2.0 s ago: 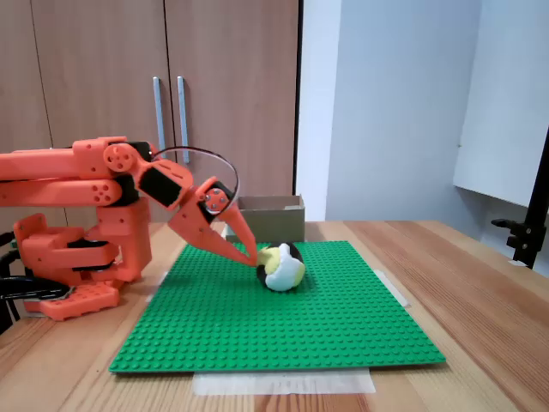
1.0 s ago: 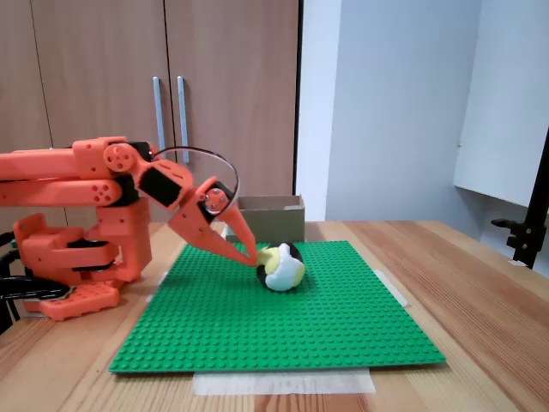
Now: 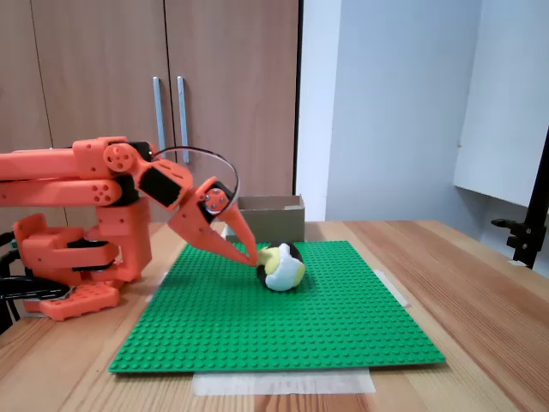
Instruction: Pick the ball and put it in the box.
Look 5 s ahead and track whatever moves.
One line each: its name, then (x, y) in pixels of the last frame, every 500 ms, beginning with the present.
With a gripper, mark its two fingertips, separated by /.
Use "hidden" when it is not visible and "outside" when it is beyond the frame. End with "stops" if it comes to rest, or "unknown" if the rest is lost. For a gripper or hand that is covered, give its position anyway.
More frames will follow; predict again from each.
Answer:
gripper: (250, 282)/(250, 282) (250, 282)/(250, 282) (250, 282)/(250, 282) (250, 282)/(250, 282) (250, 282)/(250, 282) (251, 275)/(251, 275) (251, 258)/(251, 258) (262, 244)/(263, 243) (273, 245)/(282, 242) (267, 256)/(309, 248) (269, 265)/(319, 258)

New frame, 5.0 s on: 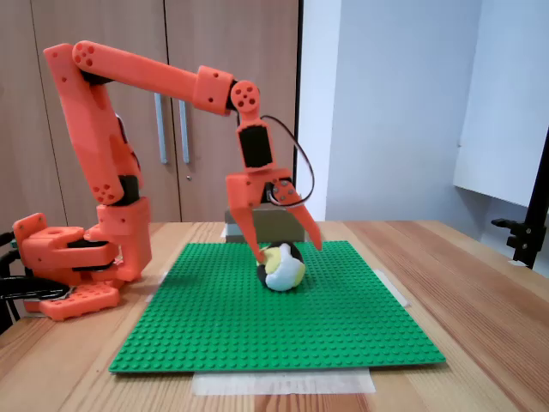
yellow, white and black soft ball: (280, 266) (282, 264) (281, 266) (281, 266) (285, 243) (290, 209) (281, 167) (264, 154) (262, 176) (268, 177) (267, 185)
gripper: (269, 265)/(319, 258) (273, 265)/(313, 260) (273, 275)/(305, 270) (277, 277)/(296, 273) (282, 263)/(287, 262) (294, 216)/(298, 215) (284, 171)/(287, 168) (267, 156)/(270, 154) (265, 177)/(267, 175) (270, 176)/(272, 174) (268, 186)/(270, 184)

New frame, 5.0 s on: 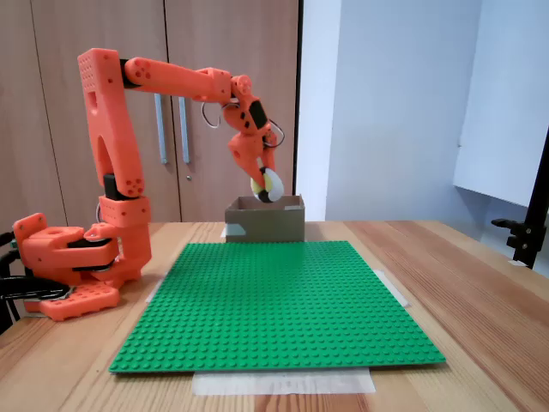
yellow, white and black soft ball: (267, 185) (265, 190) (265, 190) (267, 209) (267, 220) stops
gripper: (268, 186)/(270, 184) (266, 191)/(268, 189) (266, 191)/(269, 189) (267, 190)/(275, 183) (268, 181)/(276, 172) (264, 172)/(272, 163) (266, 164)/(273, 156) (282, 159)/(289, 150) (303, 163)/(310, 156) (287, 171)/(288, 169) (275, 204)/(275, 204)

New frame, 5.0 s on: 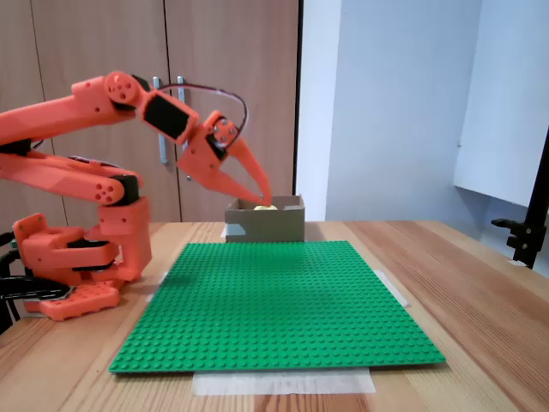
gripper: (275, 204)/(275, 204) (265, 236)/(265, 236) (257, 264)/(257, 264) (252, 278)/(252, 278) stops

